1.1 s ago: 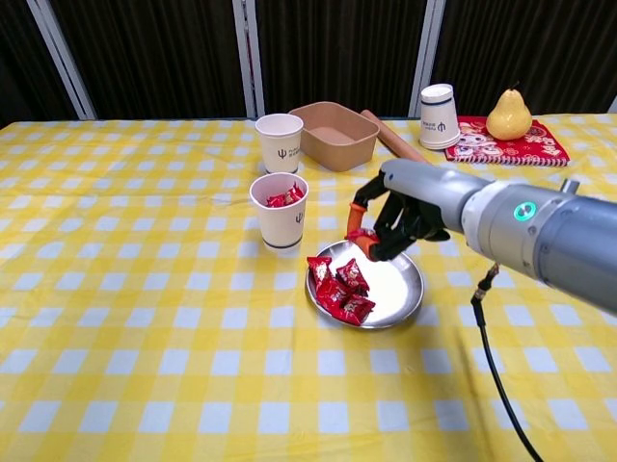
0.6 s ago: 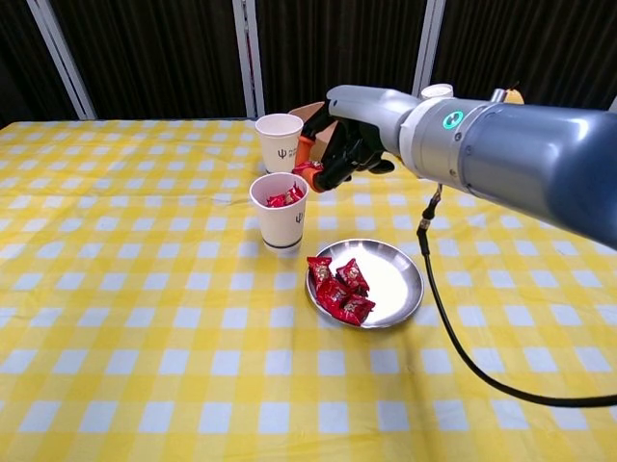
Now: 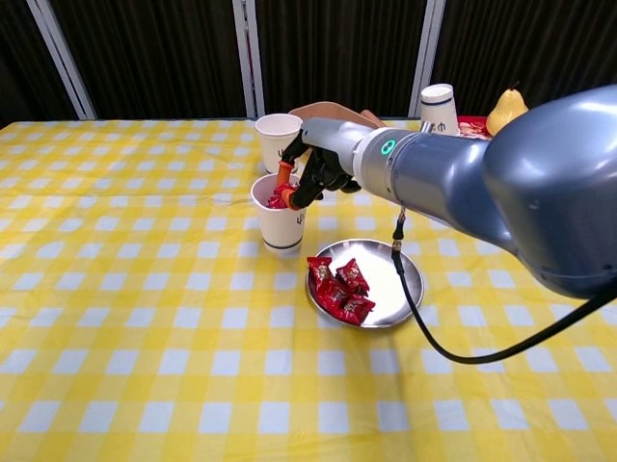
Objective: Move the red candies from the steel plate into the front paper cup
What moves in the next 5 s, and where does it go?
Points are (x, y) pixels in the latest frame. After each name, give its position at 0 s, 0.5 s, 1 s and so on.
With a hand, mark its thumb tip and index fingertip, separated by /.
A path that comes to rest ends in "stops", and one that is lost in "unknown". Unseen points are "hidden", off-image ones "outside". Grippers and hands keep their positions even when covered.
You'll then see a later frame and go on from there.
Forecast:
red wrapped candy: (355, 309) (355, 309) (355, 309) (355, 309) (355, 309) (355, 308) (357, 305) (360, 304) (373, 300) (382, 297) (386, 298)
red wrapped candy: (352, 276) (352, 276) (352, 276) (352, 276) (352, 276) (353, 275) (357, 274) (362, 276) (377, 279) (387, 283) (392, 288)
red wrapped candy: (332, 295) (332, 295) (332, 295) (332, 295) (332, 295) (332, 295) (334, 293) (337, 293) (347, 293) (351, 300) (357, 306)
red wrapped candy: (320, 272) (320, 272) (320, 272) (320, 272) (320, 272) (320, 272) (320, 273) (321, 275) (323, 279) (328, 289) (331, 297)
round steel plate: (364, 283) (364, 283) (364, 283) (364, 283) (364, 283) (364, 283) (364, 283) (364, 285) (366, 286) (372, 294) (376, 299)
five-fingered robot hand: (284, 193)/(281, 187) (277, 185)/(265, 162) (311, 214)/(294, 183) (345, 266)/(327, 227) (360, 312)/(343, 263) (357, 317)/(341, 269) (355, 315)/(342, 271) (355, 309)/(345, 275) (370, 303)/(360, 280) (376, 294)/(368, 289) (379, 293)/(371, 290)

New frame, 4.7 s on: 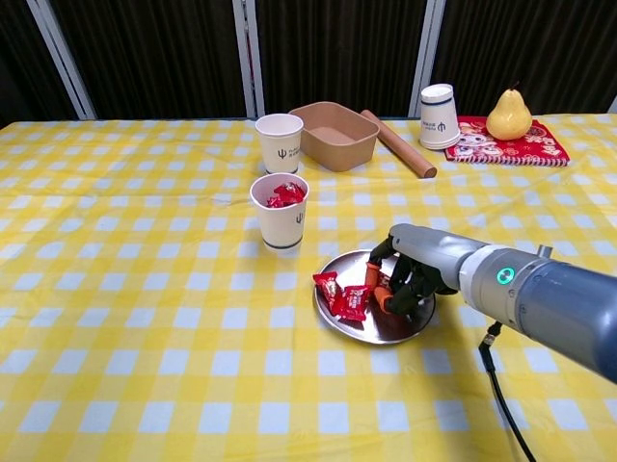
red wrapped candy: (385, 296) (388, 298) (383, 291) (379, 276) (350, 205) (315, 184) (295, 177) (292, 185) (296, 182) stops
red wrapped candy: (354, 302) (360, 308) (358, 305) (354, 297) (368, 295) stops
five-fingered robot hand: (378, 292)/(370, 288) (380, 295)/(372, 291) (377, 282)/(367, 280) (368, 264)/(357, 269) (338, 193)/(329, 200) (303, 171)/(295, 178) (284, 166)/(277, 174) (276, 177)/(270, 167) (275, 170)/(266, 154) (282, 158)/(272, 140) (415, 150)/(390, 87)

